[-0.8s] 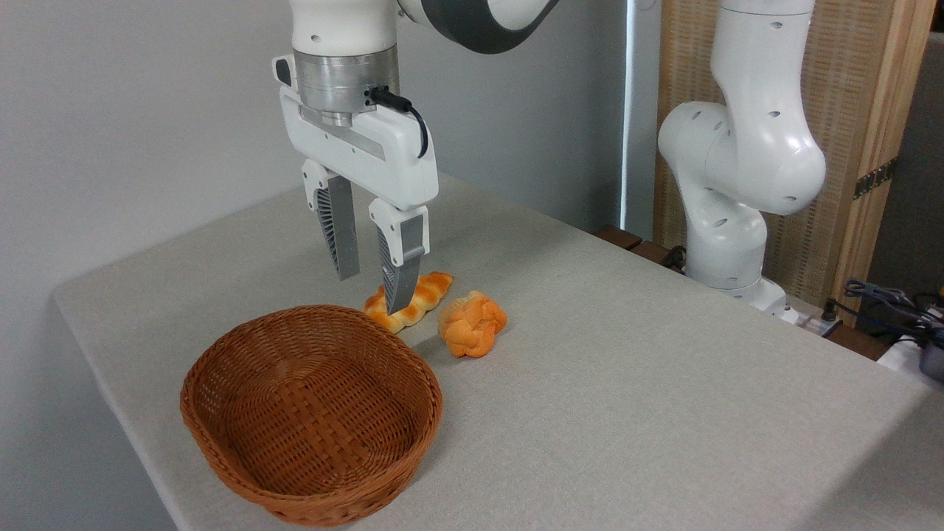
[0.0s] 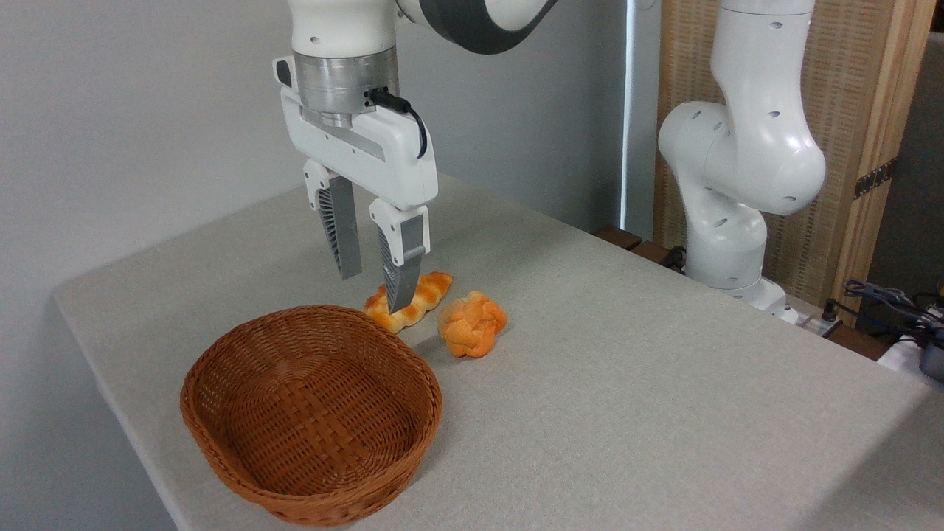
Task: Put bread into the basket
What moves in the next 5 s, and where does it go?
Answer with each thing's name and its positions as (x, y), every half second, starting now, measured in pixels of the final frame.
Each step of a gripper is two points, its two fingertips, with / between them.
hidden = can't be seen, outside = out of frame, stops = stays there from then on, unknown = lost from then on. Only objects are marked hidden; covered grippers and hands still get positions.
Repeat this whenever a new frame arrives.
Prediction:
long golden bread loaf: (409, 301) (409, 301) (407, 301) (398, 294) (388, 286) (392, 288) (391, 285) (397, 271) (353, 255) (291, 327) (271, 358)
robot gripper: (351, 276)/(395, 311) (386, 279)/(425, 308) (406, 283)/(434, 304) (387, 285)/(418, 313) (369, 288)/(403, 322) (372, 292)/(394, 311) (369, 286)/(389, 307) (376, 267)/(391, 282) (331, 253)/(348, 268) (270, 323)/(287, 341) (251, 350)/(271, 371)

